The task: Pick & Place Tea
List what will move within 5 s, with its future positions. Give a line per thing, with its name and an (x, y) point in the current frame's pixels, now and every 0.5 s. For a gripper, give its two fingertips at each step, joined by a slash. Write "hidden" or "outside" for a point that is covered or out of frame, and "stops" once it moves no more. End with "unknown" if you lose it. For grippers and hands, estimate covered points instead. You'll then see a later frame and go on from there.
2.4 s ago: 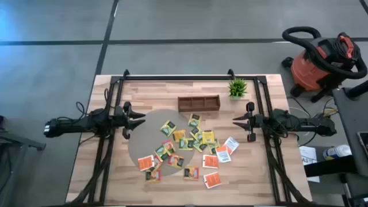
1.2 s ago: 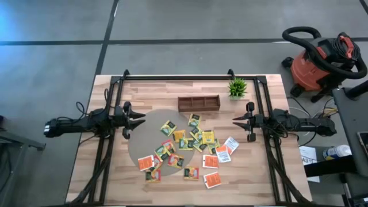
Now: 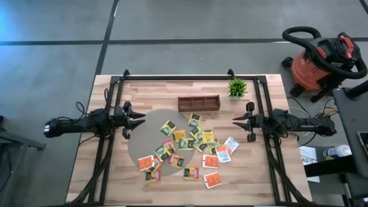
robot's left gripper: (147, 117)/(147, 121) (147, 117)/(147, 121) (147, 117)/(147, 121) (147, 117)/(147, 121) (145, 113)/(144, 113) (145, 112)/(143, 112) (144, 109)/(143, 110) (144, 110)/(143, 110) (146, 112)/(145, 112) stops
robot's right gripper: (232, 123)/(232, 121) (233, 123)/(232, 121) (232, 122)/(232, 122) (233, 114)/(232, 114) (233, 108)/(233, 108) (231, 105)/(230, 106) (225, 107)/(226, 106) (233, 135)/(238, 133) (237, 143)/(242, 141) (234, 143)/(238, 141) (232, 145)/(233, 143)

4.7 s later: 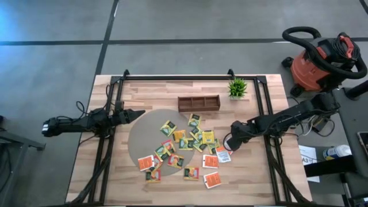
orange and white tea packet: (231, 146) (228, 145) (220, 123) (212, 101) hidden hidden hidden hidden (210, 99) stops
robot's right gripper: (232, 145)/(236, 143) (231, 144)/(231, 144) (224, 128)/(224, 128) (216, 97)/(216, 97) (212, 93)/(212, 93) (213, 94)/(213, 94) (213, 95)/(213, 95) (212, 95)/(213, 90) (212, 114)/(214, 110) (217, 133)/(218, 130) (223, 148)/(224, 144)

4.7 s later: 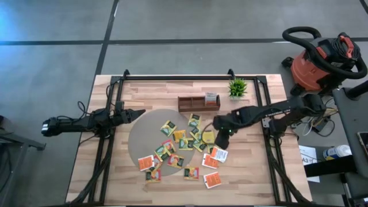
orange and white tea packet: (219, 154) (219, 154) (219, 154) (217, 151) (216, 149) (210, 135) (201, 111) (192, 88) (186, 76) (183, 71) (181, 73)
robot's left gripper: (146, 112)/(147, 112) (146, 113)/(147, 113) (147, 114)/(147, 114) (148, 117)/(148, 117) (148, 118)/(148, 118) (148, 117)/(148, 117) (148, 105)/(149, 109) (156, 90)/(159, 94) (170, 85)/(174, 90) (177, 79)/(181, 83) (177, 75)/(181, 80)
robot's right gripper: (218, 139)/(220, 135) (224, 154)/(225, 149) (223, 165)/(223, 158) (219, 161)/(220, 154) (216, 154)/(217, 152) (213, 144)/(213, 144) (201, 108)/(201, 108) (194, 87)/(194, 87) (188, 75)/(188, 75) stops

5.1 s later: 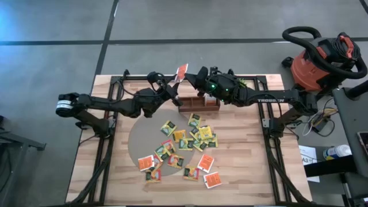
orange and white tea packet: (181, 73) (182, 78) (180, 84) (184, 99) (185, 107) (184, 106) (183, 105) (187, 102) (201, 93) (207, 94) (210, 96)
robot's left gripper: (176, 75)/(180, 79) (179, 79)/(179, 79) (175, 82)/(175, 82) (183, 100)/(183, 100) (183, 107)/(183, 107) (184, 109)/(184, 109) (184, 110)/(184, 110) (185, 108)/(185, 110) (177, 105)/(179, 110) stops
robot's right gripper: (185, 75)/(185, 75) (185, 79)/(185, 79) (191, 81)/(194, 80) (201, 100)/(203, 96) (192, 107)/(193, 101) (185, 110)/(186, 103) (185, 109)/(185, 106) (187, 106)/(187, 106) (205, 93)/(205, 93) (210, 93)/(210, 93) (209, 96)/(209, 95)

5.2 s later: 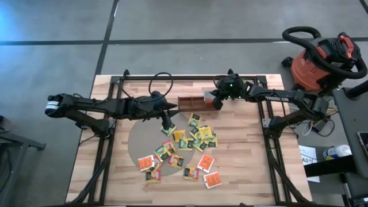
orange and white tea packet: (146, 163) (146, 163) (146, 163) (146, 163) (146, 163) (146, 163) (146, 163) hidden hidden (142, 155) hidden
robot's left gripper: (176, 105)/(179, 110) (176, 103)/(178, 108) (176, 103)/(178, 108) (176, 103)/(178, 108) (174, 105)/(177, 109) (157, 135)/(159, 139) (149, 159)/(150, 164) (153, 165)/(154, 170) (149, 161)/(151, 166) (147, 159)/(147, 159) (150, 142)/(150, 142)
robot's right gripper: (210, 93)/(210, 93) (212, 96)/(212, 96) (212, 98)/(213, 97) (212, 96)/(214, 93) (212, 97)/(213, 93) (207, 110)/(208, 106) (207, 120)/(207, 116) (207, 122)/(207, 119) (207, 122)/(207, 119) (205, 122)/(206, 118) (199, 119)/(199, 116)

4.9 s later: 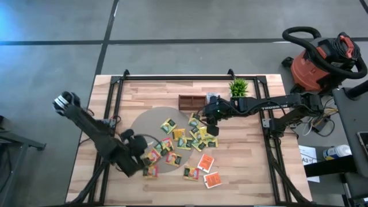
orange and white tea packet: hidden (163, 126) (176, 118) (180, 116) (180, 116) (180, 116) hidden hidden hidden hidden hidden
robot's left gripper: (148, 146)/(148, 146) (162, 127)/(162, 127) (174, 117)/(174, 117) (177, 116)/(177, 116) (177, 116)/(177, 116) (177, 116)/(177, 116) (171, 111)/(173, 114) (171, 115)/(173, 118) stops
robot's right gripper: (201, 120)/(202, 117) (190, 115)/(190, 111) (188, 119)/(187, 111) (182, 119)/(181, 112) (183, 118)/(182, 114) (183, 116)/(183, 116) (199, 103)/(199, 103) (214, 94)/(214, 94) (215, 100)/(215, 100) (213, 99)/(213, 99) (211, 99)/(212, 97)

